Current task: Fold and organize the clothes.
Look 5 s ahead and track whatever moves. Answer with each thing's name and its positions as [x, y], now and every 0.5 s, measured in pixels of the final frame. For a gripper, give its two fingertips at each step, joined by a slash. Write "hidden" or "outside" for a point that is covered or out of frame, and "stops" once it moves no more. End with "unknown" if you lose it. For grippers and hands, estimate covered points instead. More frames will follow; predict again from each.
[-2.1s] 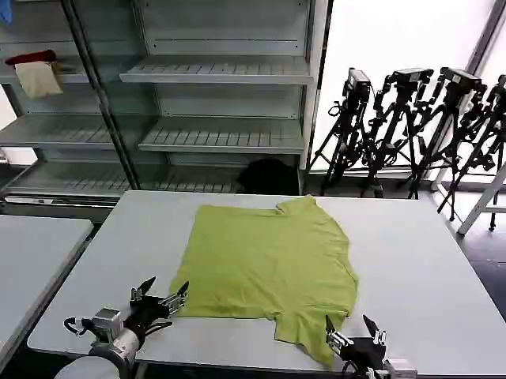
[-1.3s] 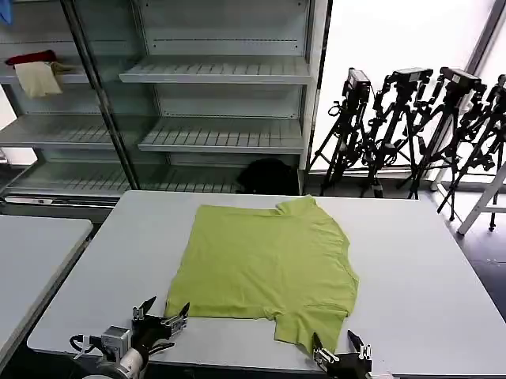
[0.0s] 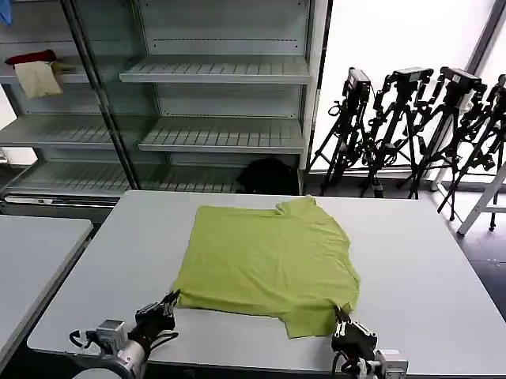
green T-shirt: [273, 263] [274, 249] [271, 244] [271, 242] [271, 242] [271, 242] [271, 242] [272, 243] [274, 244] [268, 254] [256, 273]
robot's left gripper: [176, 291]/[176, 291] [178, 265]/[178, 265] [182, 251]/[182, 251] [172, 248]/[197, 246] [167, 247]/[193, 246] [169, 258]/[195, 257] [173, 263]/[199, 264] [187, 268]/[187, 268] [192, 269]/[192, 269] [184, 271]/[184, 271] [159, 299]/[159, 299]
robot's right gripper: [337, 299]/[337, 299] [335, 270]/[335, 270] [332, 247]/[332, 247] [322, 240]/[349, 240] [338, 240]/[366, 240] [345, 255]/[373, 256] [352, 269]/[353, 269] [350, 273]/[350, 273] [351, 270]/[351, 270] [348, 278]/[348, 278] [343, 306]/[343, 306]

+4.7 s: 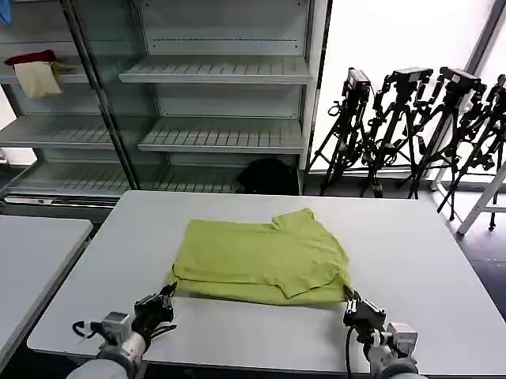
green T-shirt: [264, 261] [251, 281] [250, 283] [249, 285] [249, 285] [249, 285] [248, 285] [247, 283] [245, 280] [243, 278] [242, 286]
robot's left gripper: [175, 280]/[175, 280] [136, 309]/[166, 309] [116, 309]/[149, 306] [130, 267]/[160, 268] [146, 233]/[171, 237] [156, 229]/[179, 234] [166, 233]/[182, 236] [177, 240]/[178, 240] [178, 240]/[178, 240] [172, 229]/[172, 229] [172, 238]/[172, 238]
robot's right gripper: [346, 289]/[346, 289] [323, 317]/[354, 316] [333, 300]/[365, 302] [309, 251]/[338, 249] [291, 224]/[316, 222] [291, 221]/[315, 219] [290, 224]/[313, 222] [300, 228]/[300, 228] [299, 228]/[299, 228] [303, 223]/[303, 223] [310, 242]/[310, 242]

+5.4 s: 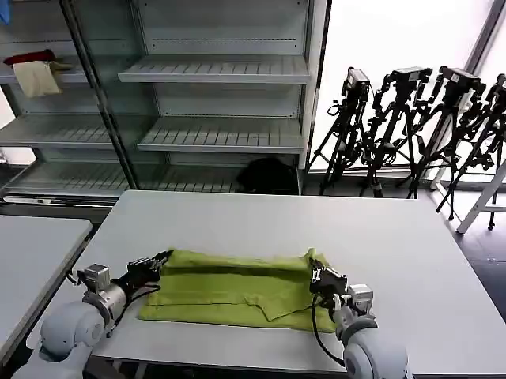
green T-shirt: [241, 292] [241, 296] [244, 298] [244, 298] [244, 298] [245, 298] [238, 297] [229, 295] [171, 285] [186, 288] [201, 290]
robot's left gripper: [169, 249]/[170, 249] [168, 261]/[168, 261] [154, 265]/[179, 272] [152, 264]/[178, 271] [146, 276]/[174, 278] [157, 283]/[157, 283] [161, 286]/[161, 286] [145, 274]/[145, 274] [98, 243]/[98, 243] [141, 241]/[141, 241] [212, 255]/[212, 255]
robot's right gripper: [311, 257]/[311, 257] [311, 272]/[311, 272] [303, 283]/[330, 277] [322, 276]/[350, 269] [338, 236]/[368, 236] [347, 226]/[376, 228] [351, 225]/[381, 227] [354, 225]/[384, 228] [356, 231]/[386, 234] [354, 238]/[384, 241] [356, 238]/[385, 241]

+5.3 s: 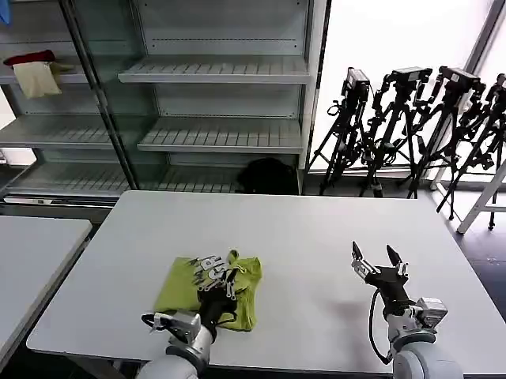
green T-shirt: [210, 292] [211, 292] [211, 292] [211, 292] [211, 292] [207, 291] [188, 283] [168, 275] [105, 251] [96, 249] [153, 265]
robot's left gripper: [233, 265]/[233, 265] [233, 273]/[261, 279] [246, 275]/[274, 279] [178, 252]/[205, 252] [161, 267]/[187, 267] [177, 278]/[178, 278] [183, 282]/[183, 282] [170, 273]/[170, 273] [85, 230]/[85, 230] [88, 215]/[89, 215] [178, 251]/[178, 252]
robot's right gripper: [356, 239]/[385, 242] [354, 240]/[383, 242] [354, 239]/[383, 242] [350, 237]/[379, 240] [352, 239]/[381, 241] [353, 238]/[381, 241] [353, 237]/[382, 240] [356, 237]/[385, 240] [365, 239]/[394, 242] [373, 246]/[401, 250] [376, 249]/[404, 254]

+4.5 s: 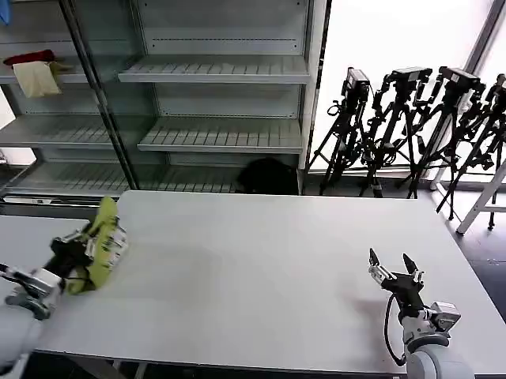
green T-shirt: [96, 249] [153, 265] [168, 267] [184, 269] [196, 271] stops
robot's left gripper: [88, 215]/[89, 215] [178, 251]/[178, 252] [216, 241]/[242, 253] [211, 224]/[239, 234] [183, 224]/[213, 231] [177, 236]/[205, 241] [172, 239]/[201, 243] [171, 242]/[199, 245] [175, 242]/[203, 245] [172, 245]/[200, 248] [157, 237]/[185, 240]
robot's right gripper: [373, 246]/[401, 250] [376, 249]/[404, 254] [364, 248]/[392, 252] [303, 253]/[328, 255] [237, 266]/[260, 270] [238, 270]/[238, 270] [241, 267]/[241, 267] [254, 248]/[254, 248] [240, 249]/[262, 256] [236, 264]/[244, 266] [239, 269]/[239, 269]

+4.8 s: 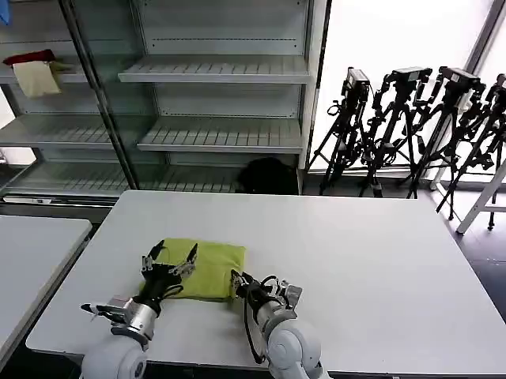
green T-shirt: [196, 271] [196, 271] [196, 271] [196, 271] [197, 271] [199, 271] [221, 268] [262, 266] stops
robot's left gripper: [169, 242]/[197, 245] [128, 234]/[157, 234] [111, 234]/[140, 233] [113, 235]/[141, 235] [112, 236]/[141, 235] [109, 238]/[138, 237] [116, 238]/[145, 236] [123, 239]/[152, 238] [124, 240]/[153, 239] [125, 238]/[154, 237] [129, 236]/[157, 236]
robot's right gripper: [238, 269]/[238, 269] [242, 267]/[242, 267] [242, 259]/[265, 265] [228, 266]/[252, 271] [237, 272]/[237, 272] [239, 273]/[239, 273] [257, 255]/[257, 255] [293, 252]/[306, 256] [305, 250]/[329, 254] [361, 240]/[391, 237] [411, 231]/[446, 226]

